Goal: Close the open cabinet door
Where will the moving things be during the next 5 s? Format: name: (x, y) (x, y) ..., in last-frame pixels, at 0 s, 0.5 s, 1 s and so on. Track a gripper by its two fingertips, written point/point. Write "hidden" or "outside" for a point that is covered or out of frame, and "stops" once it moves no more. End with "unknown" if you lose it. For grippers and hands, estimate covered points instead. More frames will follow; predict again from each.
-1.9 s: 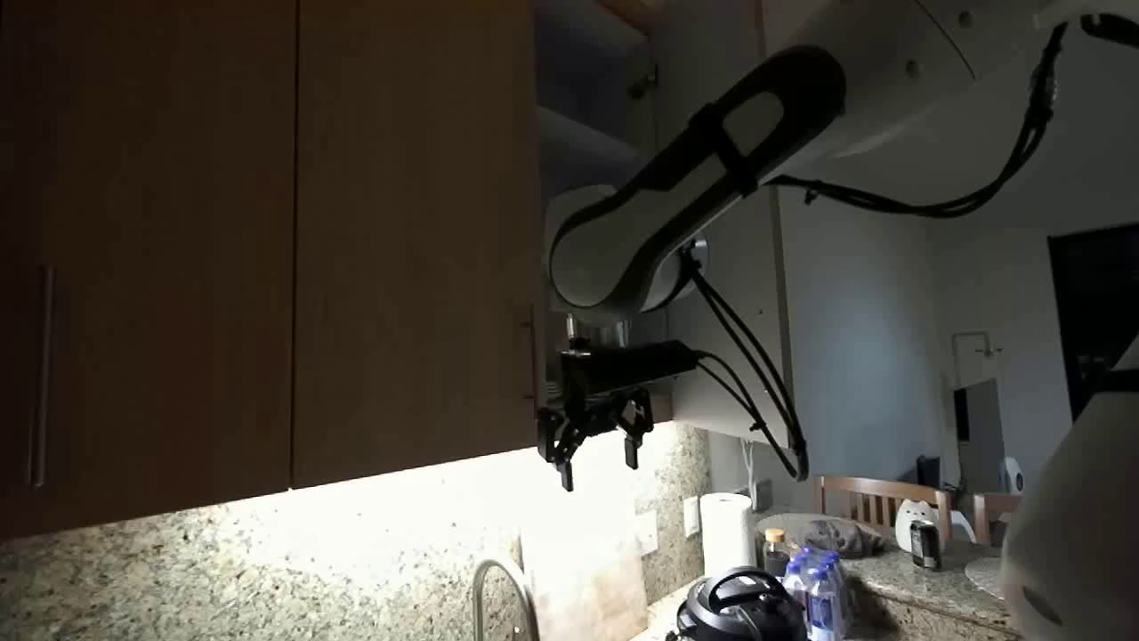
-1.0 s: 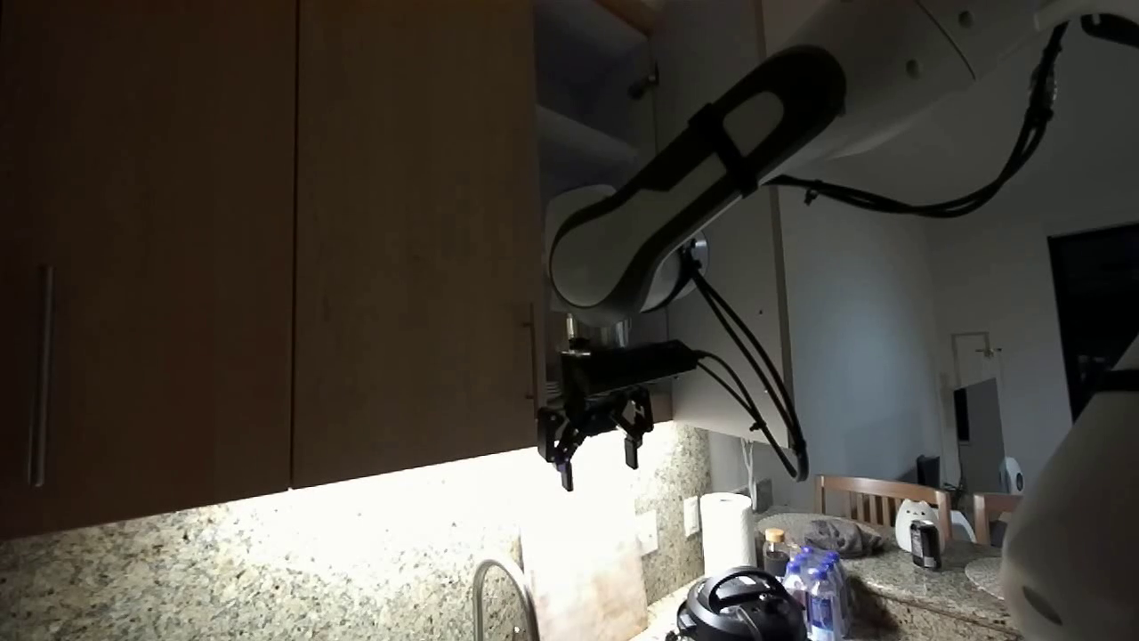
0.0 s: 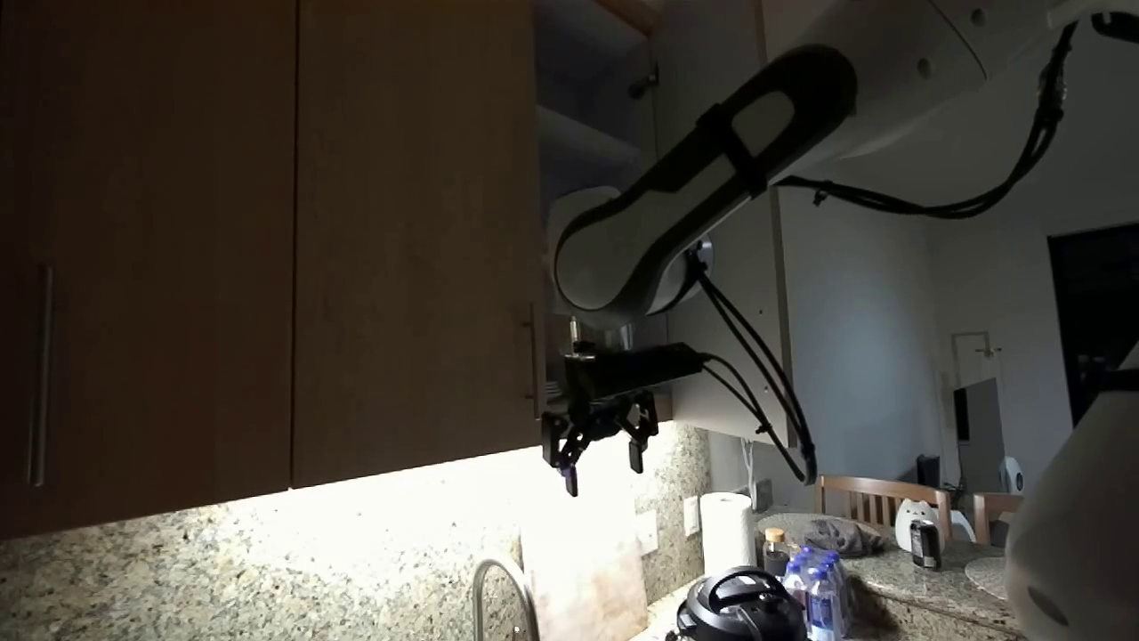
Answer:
gripper: (634, 470)/(575, 491) (676, 437)/(620, 462) (728, 370)/(672, 384) (798, 311)/(736, 311) (844, 294)/(779, 292) (875, 283)/(820, 280) (863, 271)/(842, 268) (843, 248)/(842, 248) (840, 240)/(839, 240) stops

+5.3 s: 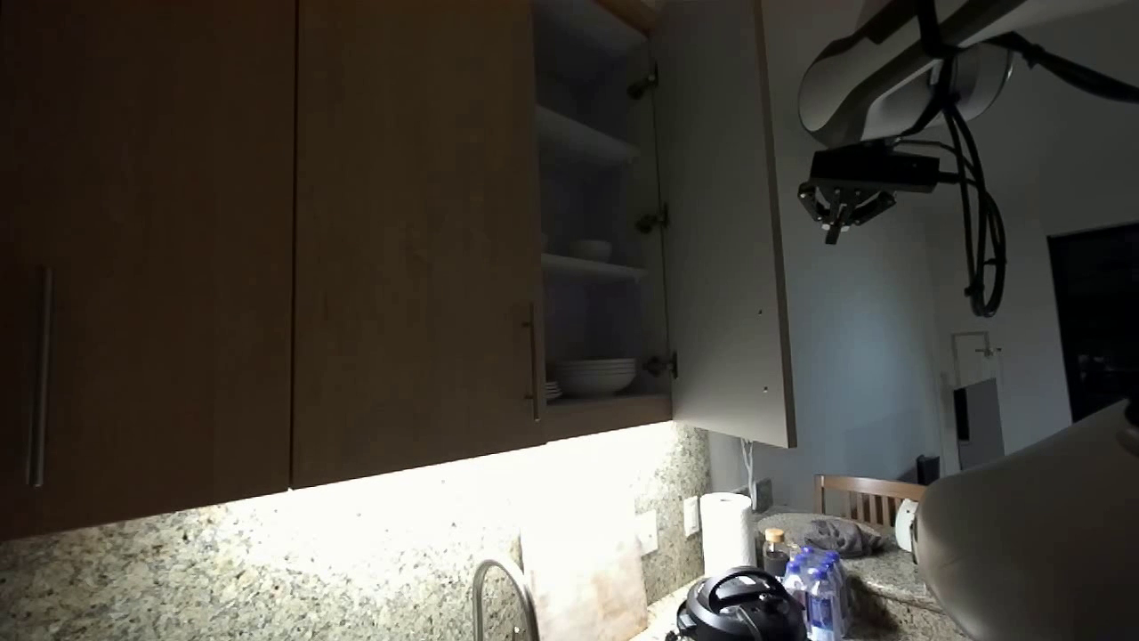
wooden cabinet door: (717, 207) (710, 206) (701, 205) (701, 205) (701, 205) (701, 205) (701, 205) (699, 204) (691, 203) (684, 203) (675, 203)
gripper: (831, 241)/(831, 241) (754, 243)/(754, 243) (741, 243)/(741, 243) (739, 254)/(738, 254) (738, 255)/(738, 255) (750, 258)/(749, 258) (777, 247)/(776, 247) (767, 227)/(766, 227) (745, 213)/(744, 213) (720, 209)/(720, 209) (697, 202)/(697, 202)

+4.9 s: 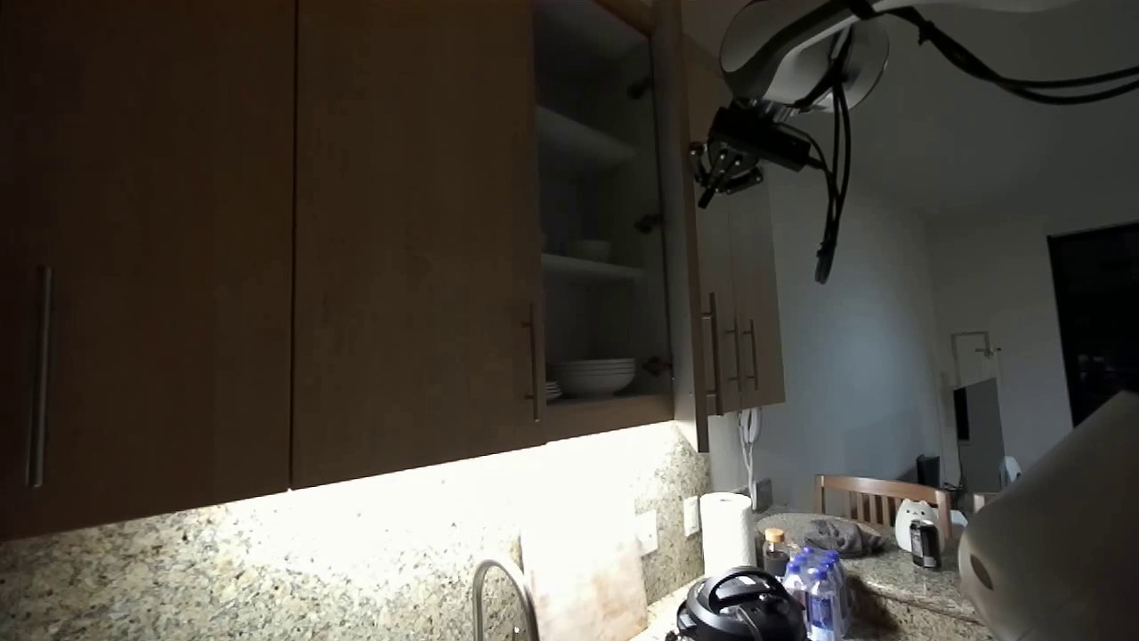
wooden cabinet door: (678, 203) (668, 203) (647, 203) (634, 203) (626, 204) (618, 205) (611, 205) stops
gripper: (703, 205)/(702, 205) (679, 194)/(679, 193) (660, 190)/(660, 190) (651, 189)/(650, 188) (637, 189)/(636, 189) (640, 229)/(640, 229) (651, 275)/(651, 275) (668, 314)/(664, 315) (692, 336)/(667, 343) (709, 341)/(669, 351) (713, 359)/(671, 368)

